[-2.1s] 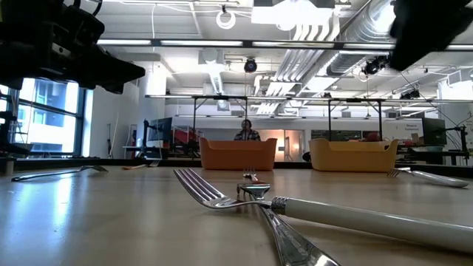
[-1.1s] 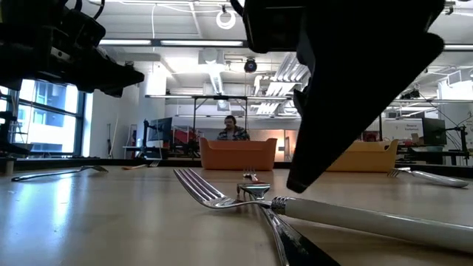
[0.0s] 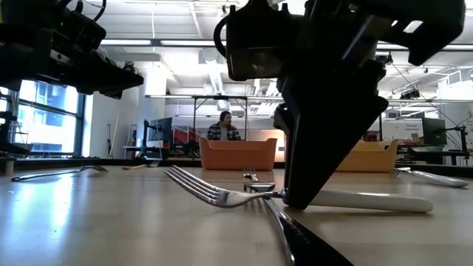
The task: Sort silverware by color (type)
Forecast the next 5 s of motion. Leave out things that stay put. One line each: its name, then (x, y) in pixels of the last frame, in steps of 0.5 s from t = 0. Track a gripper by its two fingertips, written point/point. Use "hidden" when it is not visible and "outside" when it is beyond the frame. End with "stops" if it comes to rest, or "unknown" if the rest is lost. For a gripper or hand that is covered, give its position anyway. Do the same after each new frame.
white-handled fork: (302, 198) (279, 164) (297, 137) (312, 174) (319, 177) (324, 179) (325, 179) (318, 173) (287, 147) (257, 124) (248, 132)
robot's right gripper: (300, 218)/(296, 217) (286, 164)/(286, 164) (295, 136)/(295, 136) (312, 175)/(312, 175) (318, 162)/(318, 162) (321, 182)/(321, 182) (324, 189)/(322, 185) (312, 189)/(311, 187) (284, 142)/(284, 141) (238, 121)/(239, 121) (234, 128)/(234, 128)

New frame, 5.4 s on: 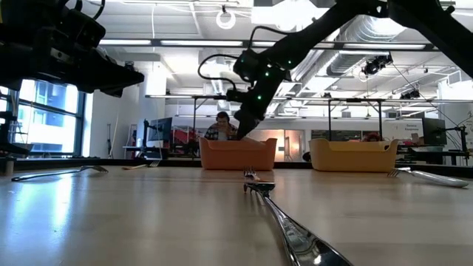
robot's left gripper: (144, 78)/(144, 78) (144, 78)/(144, 78) (144, 78)/(144, 78) (143, 78)/(143, 78) (143, 76)/(143, 76) (139, 74)/(139, 74) (139, 74)/(139, 74) (153, 80)/(153, 80) (94, 73)/(87, 68) outside outside
robot's right gripper: (237, 137)/(238, 136) (237, 116)/(238, 115) (231, 96)/(231, 96) (264, 78)/(264, 78) (281, 87)/(281, 87) (289, 90)/(289, 90) (299, 88)/(299, 88) (299, 89)/(299, 89) (299, 92)/(299, 92) stops

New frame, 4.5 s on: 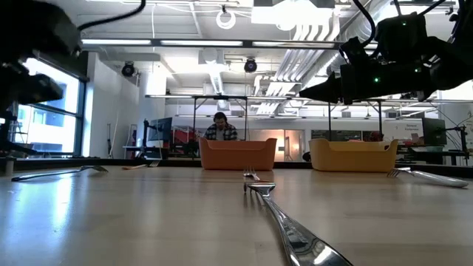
white-handled fork: hidden hidden hidden hidden hidden (62, 127) (193, 112) (248, 102) (239, 135) (231, 141) hidden
robot's left gripper: outside outside outside outside outside (65, 120)/(65, 120) (195, 72)/(195, 72) (223, 93)/(223, 93) (218, 123)/(218, 123) (217, 129)/(217, 129) (215, 132)/(217, 132)

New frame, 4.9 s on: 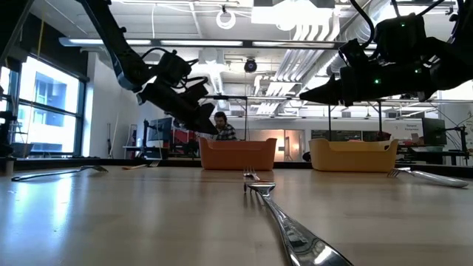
copper fork: (253, 177) (253, 177) (253, 177) (253, 177) (254, 177) (260, 178) (270, 178) (277, 179) (292, 179) (315, 181) (326, 182)
robot's left gripper: (215, 132)/(217, 132) (209, 117)/(209, 117) (197, 100)/(197, 100) (195, 100)/(195, 100) (185, 107)/(185, 107) (182, 108)/(182, 108) (182, 109)/(182, 109) (182, 109)/(182, 109) (176, 109)/(176, 109) stops
robot's right gripper: (299, 97)/(299, 97) (300, 102)/(300, 102) (297, 105)/(297, 105) (269, 120)/(270, 120) (246, 160)/(252, 159) (252, 176)/(258, 174) (260, 168)/(264, 166) (263, 180)/(271, 176) (271, 184)/(272, 182) (288, 167)/(288, 167) (300, 159)/(300, 159)

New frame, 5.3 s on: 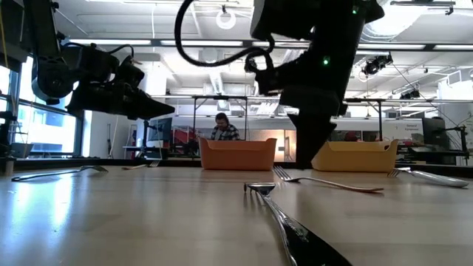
copper fork: (326, 182) (332, 181) (338, 180) (344, 174) (343, 174) (340, 181) (341, 181) (353, 174) (380, 117) (396, 78) hidden
robot's right gripper: (300, 169)/(300, 169) (295, 175)/(299, 172) (299, 187)/(301, 185) (310, 168)/(310, 168) (349, 105)/(349, 105) (337, 135)/(336, 136) (319, 183)/(320, 179) (330, 183)/(330, 183) (367, 107)/(367, 107) (438, 18)/(438, 18) outside

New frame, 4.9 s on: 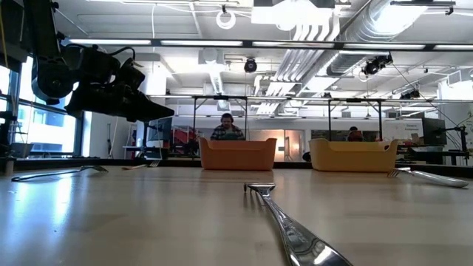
black fork: (62, 172) (62, 172) (62, 172) (62, 172) (62, 172) (62, 172) (62, 172) (63, 172) (107, 166) (197, 75) (211, 65)
robot's left gripper: (175, 113)/(175, 113) (175, 113)/(175, 113) (178, 105)/(178, 105) (166, 94)/(166, 94) (141, 127)/(141, 127) (88, 144)/(90, 143) (79, 166)/(85, 167) (88, 170)/(91, 172) (135, 162)/(135, 162) (205, 67)/(205, 66) (217, 55)/(217, 55)
robot's right gripper: outside outside outside (446, 6)/(444, 8) (322, 49)/(322, 49) (306, 58)/(306, 58) (311, 55)/(311, 55) (311, 55)/(311, 55) (308, 65)/(307, 65) (254, 73)/(254, 75) (203, 72)/(207, 78)

